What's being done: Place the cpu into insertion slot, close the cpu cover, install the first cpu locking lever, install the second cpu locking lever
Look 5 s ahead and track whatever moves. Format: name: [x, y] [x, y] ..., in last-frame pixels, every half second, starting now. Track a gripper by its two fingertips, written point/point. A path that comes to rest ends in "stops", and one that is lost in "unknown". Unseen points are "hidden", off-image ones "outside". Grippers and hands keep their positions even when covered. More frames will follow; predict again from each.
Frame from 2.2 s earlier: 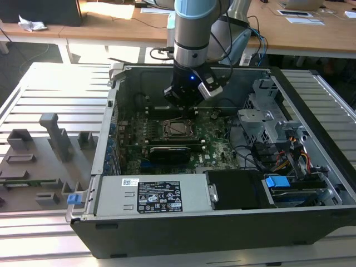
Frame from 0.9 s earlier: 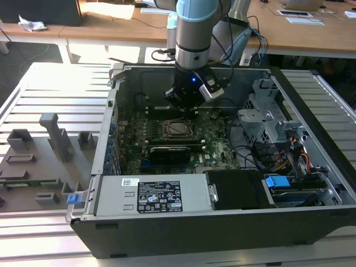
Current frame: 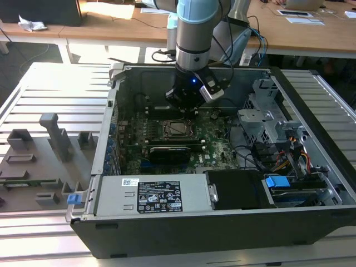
gripper: [186, 117]/[186, 117] [186, 118]/[186, 118] [186, 120]/[186, 120] [186, 120]/[186, 120] [186, 120]/[186, 120] [187, 118]/[186, 118] [187, 115]/[187, 115] [187, 113]/[187, 113] [186, 116]/[186, 116] [185, 123]/[185, 123] [185, 124]/[185, 124]

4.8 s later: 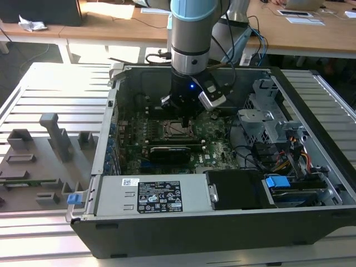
gripper: [185, 125]/[184, 125] [186, 119]/[185, 119] [187, 112]/[186, 112] [187, 112]/[187, 112] [187, 113]/[187, 113] [187, 113]/[187, 113] [187, 113]/[187, 113] [188, 116]/[187, 116] [188, 119]/[188, 119] [188, 125]/[188, 125] [188, 124]/[188, 124]

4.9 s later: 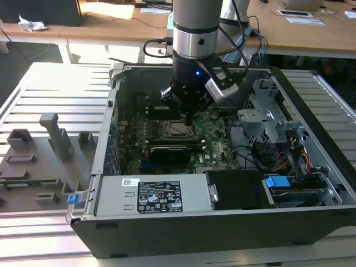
second metal cpu locking lever: [186, 130] [186, 130] [186, 130] [186, 130] [186, 130] [185, 131] [185, 132] [184, 133] [182, 134] [180, 136] [178, 137]
gripper: [188, 126]/[188, 126] [187, 118]/[187, 118] [187, 115]/[186, 115] [186, 119]/[186, 119] [186, 123]/[185, 123] [185, 126]/[185, 126] [185, 128]/[185, 128] [183, 130]/[183, 130] [177, 132]/[177, 132] [173, 136]/[173, 136] [171, 138]/[171, 138]

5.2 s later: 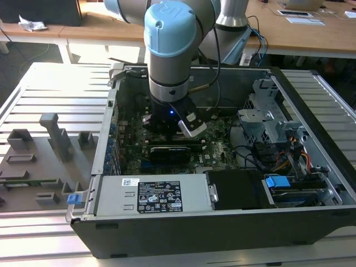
gripper: [170, 139]/[170, 139] [163, 139]/[163, 139] [160, 139]/[160, 139] [160, 138]/[160, 138] [160, 137]/[159, 137] [159, 137]/[159, 137] [160, 135]/[159, 135] [160, 131]/[160, 131] [163, 132]/[163, 132] [171, 131]/[171, 131] [180, 129]/[180, 129]

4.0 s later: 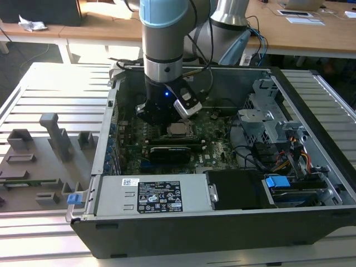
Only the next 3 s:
gripper: [163, 132]/[163, 132] [171, 131]/[171, 131] [180, 129]/[180, 129] [187, 127]/[187, 127] [189, 126]/[189, 126] [190, 120]/[190, 120] [191, 112]/[191, 112]

